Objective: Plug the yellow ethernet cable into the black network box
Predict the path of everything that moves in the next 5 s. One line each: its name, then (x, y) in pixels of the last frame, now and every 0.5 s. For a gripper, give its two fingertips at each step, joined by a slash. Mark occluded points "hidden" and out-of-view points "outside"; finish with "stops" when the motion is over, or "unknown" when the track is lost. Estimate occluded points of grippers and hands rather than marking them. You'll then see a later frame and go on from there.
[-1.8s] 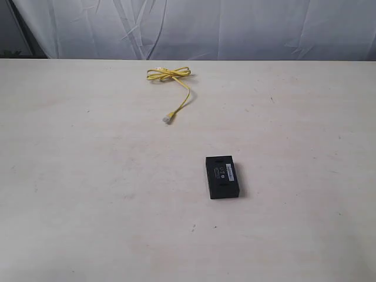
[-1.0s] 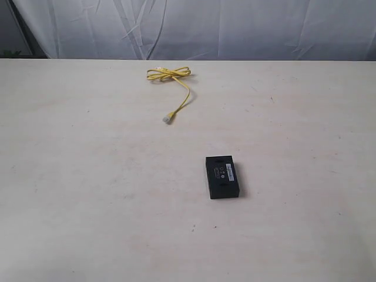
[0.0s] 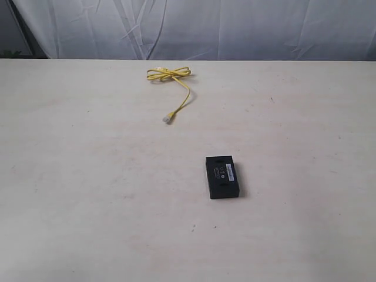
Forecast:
robot's left gripper: outside outside outside outside outside outside outside (76, 108)/(79, 108) (129, 95)/(153, 97) (160, 94)/(182, 101) (167, 102)/(187, 111)
robot's right gripper: outside outside (331, 70)/(331, 70) (283, 125)/(283, 125) (272, 145)/(272, 145) (251, 157)/(251, 157) (243, 168)/(243, 168) (238, 170)/(238, 170) (235, 176)/(235, 176) stops

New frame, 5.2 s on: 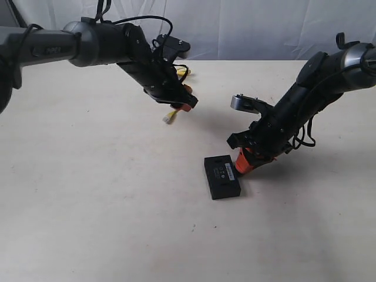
yellow ethernet cable: (172, 86) (172, 86) (171, 86) (169, 80) (140, 99) (110, 148) (110, 152) stops
robot's left gripper: (169, 100)/(188, 109) (166, 104)/(186, 113) (168, 111)/(174, 114) (161, 95)/(165, 96) (133, 111)/(138, 112) (120, 179)/(126, 178) (112, 192)/(134, 186) (82, 135)/(107, 157) (98, 141)/(98, 141) (129, 171)/(129, 171) (119, 163)/(110, 169)

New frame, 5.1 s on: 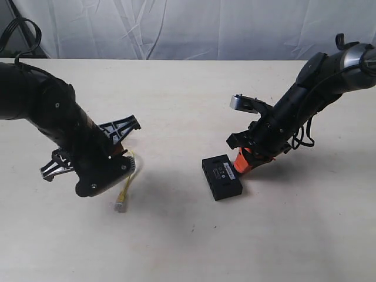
yellow ethernet cable: (110, 152) (110, 152) (110, 152) (105, 154) (99, 160) (99, 160) (99, 160) (93, 164) (69, 186) (77, 210) (90, 211)
robot's left gripper: (120, 162)/(102, 174) (134, 166)/(110, 179) (136, 173)/(113, 184) (126, 184)/(124, 185) (119, 186)/(119, 186) (122, 181)/(96, 198) (141, 191)/(112, 210) (129, 201)/(122, 206) (137, 170)/(137, 178) (147, 181)/(150, 188) (155, 175)/(163, 194)

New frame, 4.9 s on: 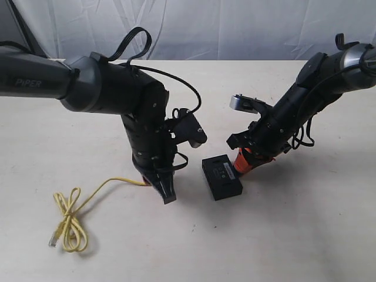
yellow ethernet cable: (90, 211) (90, 211) (90, 211) (90, 211) (90, 211) (96, 210) (116, 208) (126, 208) (125, 211) stops
robot's left gripper: (156, 178)/(160, 188) (142, 137)/(155, 166) (151, 160)/(154, 192) (158, 168)/(156, 198) (161, 171)/(159, 200) (161, 181)/(162, 188) (182, 174)/(184, 180) (191, 174)/(193, 180) (189, 180)/(191, 186) (193, 180)/(195, 186) (194, 180)/(196, 186)
robot's right gripper: (234, 175)/(234, 175) (234, 175)/(234, 175) (234, 175)/(234, 175) (234, 175)/(234, 175) (234, 175)/(234, 175) (234, 175)/(234, 175) (234, 175)/(234, 175) (238, 177)/(238, 177) (239, 177)/(239, 177) (231, 166)/(231, 166) (228, 167)/(228, 167)

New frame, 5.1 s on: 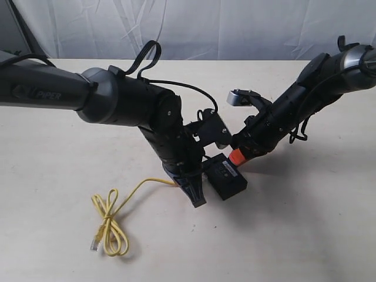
yellow ethernet cable: (126, 213) (128, 214) (128, 222) (130, 224) (132, 226) (132, 226) (132, 226) stops
robot's left gripper: (194, 180)/(196, 186) (196, 179)/(199, 185) (195, 185)/(198, 191) (198, 187)/(202, 193) (195, 185)/(198, 191) (195, 183)/(198, 189) (195, 186)/(198, 192) (195, 182)/(199, 188) (197, 187)/(200, 193) (190, 185)/(193, 191) (196, 186)/(199, 192)
robot's right gripper: (228, 167)/(228, 167) (230, 169)/(230, 169) (232, 170)/(232, 170) (233, 174)/(233, 174) stops

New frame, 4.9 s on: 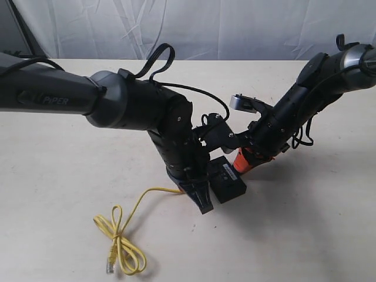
yellow ethernet cable: (135, 227) (135, 226) (135, 225) (136, 225) (136, 225) (135, 227) (135, 228) (135, 231) (136, 234) (135, 237) (138, 238)
robot's left gripper: (196, 186)/(199, 192) (196, 186)/(199, 192) (196, 183)/(199, 189) (195, 182)/(198, 188) (194, 182)/(197, 189) (195, 181)/(198, 187) (193, 186)/(196, 192) (197, 188)/(200, 194) (191, 183)/(194, 189) (185, 194)/(188, 200) (198, 193)/(202, 199)

